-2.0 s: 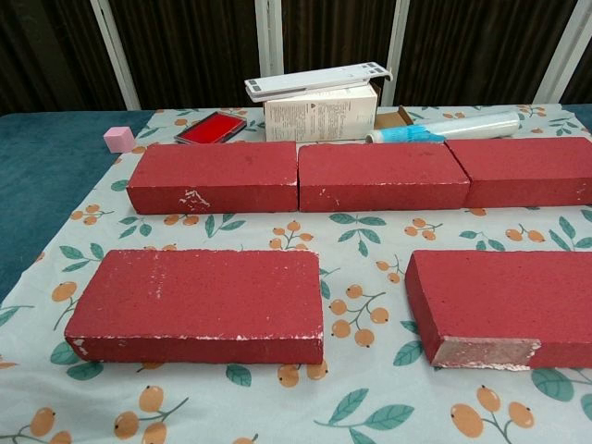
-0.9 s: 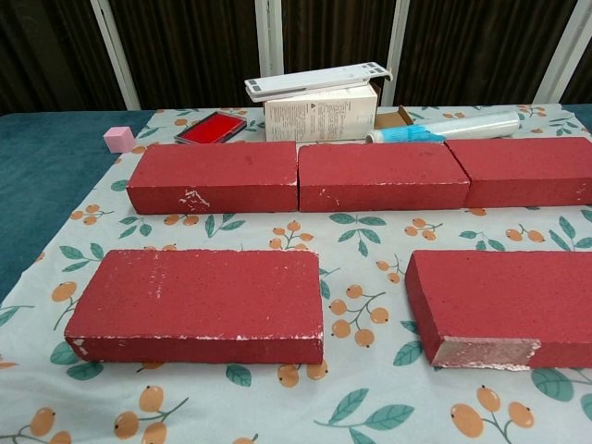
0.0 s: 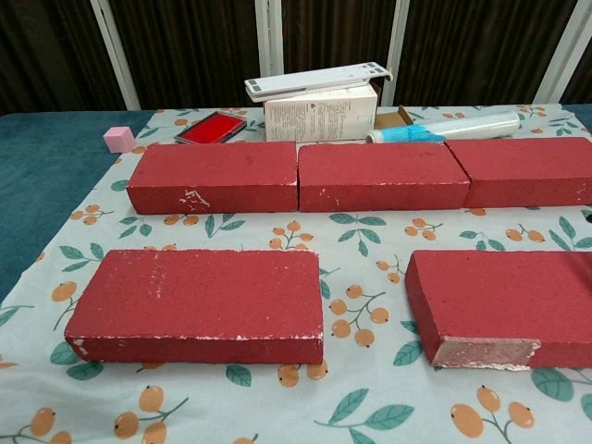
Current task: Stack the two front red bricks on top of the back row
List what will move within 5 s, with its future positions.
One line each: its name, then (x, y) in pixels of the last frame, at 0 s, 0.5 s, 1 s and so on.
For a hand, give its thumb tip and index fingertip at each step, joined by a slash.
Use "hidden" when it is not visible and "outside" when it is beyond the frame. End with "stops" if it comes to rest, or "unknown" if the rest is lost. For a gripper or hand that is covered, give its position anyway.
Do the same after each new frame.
red brick with grey patch: (529, 308) (529, 308) (527, 304) (525, 299) (525, 260) (525, 155) (485, 127) (452, 133) (444, 133) (444, 134) (443, 139)
right robot hand: (590, 352)/(586, 218) (584, 352)/(516, 229) (552, 350)/(490, 236) (544, 347)/(484, 243) (542, 305)/(484, 205) (542, 194)/(490, 105) (488, 154)/(443, 85) (452, 155)/(417, 96) (444, 153)/(410, 98) (446, 154)/(411, 100) (445, 159)/(410, 106)

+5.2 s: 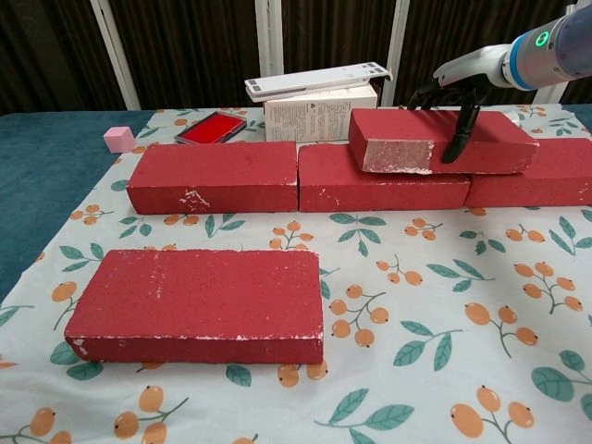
red brick with grey patch: (443, 141) (447, 144) (453, 144) stops
right robot hand: (446, 161)/(410, 108) (450, 164)/(413, 112) (457, 164)/(419, 112) (464, 166)/(424, 111) (467, 151)/(428, 93) (530, 112)/(502, 51) (590, 83)/(574, 19) outside outside outside outside

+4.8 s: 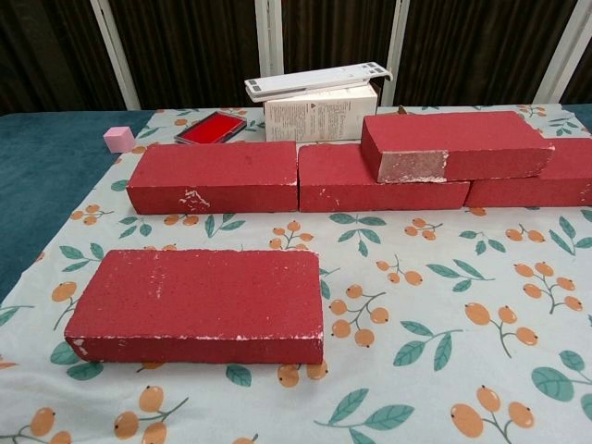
red brick with chipped edges: (199, 306) (199, 306) (199, 306) (199, 306) (199, 306) (199, 306) (199, 306) (199, 300) (201, 270) (210, 208) (223, 130)
left robot hand: outside (41, 249)/(135, 147) (105, 298)/(190, 194) (145, 323)/(222, 220) (154, 339)/(228, 237) (164, 345)/(233, 243) (173, 350)/(243, 248) (175, 345)/(242, 245) (178, 312)/(242, 214) (187, 250)/(248, 152) (205, 166)/(255, 76)

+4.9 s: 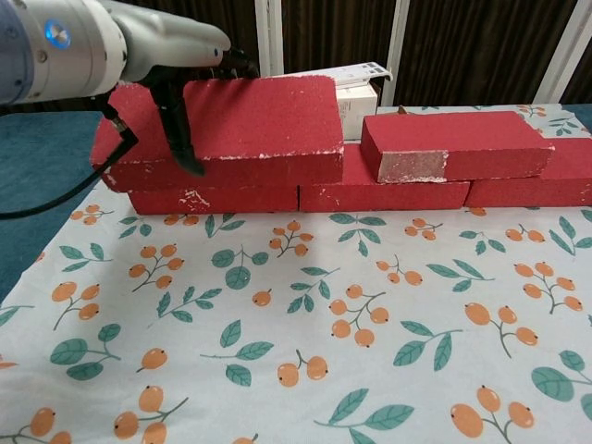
red brick with grey patch: (456, 146) (456, 146) (456, 146) (458, 146) (456, 113) (454, 144) (454, 144) (454, 144) (459, 144) (464, 144) (465, 144)
red brick with chipped edges: (219, 134) (236, 111) (259, 100) (286, 128) (270, 129) (272, 107) (270, 125) (279, 134) (289, 141) (296, 145) (294, 149)
left robot hand: (201, 173)/(254, 79) (223, 137)/(260, 66) (246, 121)/(283, 61) (268, 148)/(307, 90) (254, 147)/(292, 92) (256, 127)/(292, 70) (254, 142)/(291, 88) (264, 152)/(301, 98) (275, 160)/(308, 105) (280, 165)/(314, 109) (279, 167)/(313, 113)

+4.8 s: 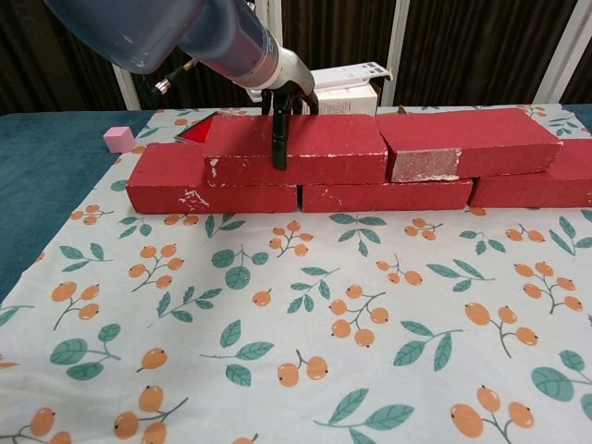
left robot hand: (280, 168)/(314, 114) (278, 165)/(311, 112) (276, 160)/(308, 110) (210, 141)/(242, 85) (136, 125)/(168, 63) (98, 163)/(138, 121) (147, 184)/(185, 142) (166, 192)/(202, 150) (171, 191)/(209, 150) (166, 185)/(204, 146) (128, 148)/(165, 100)

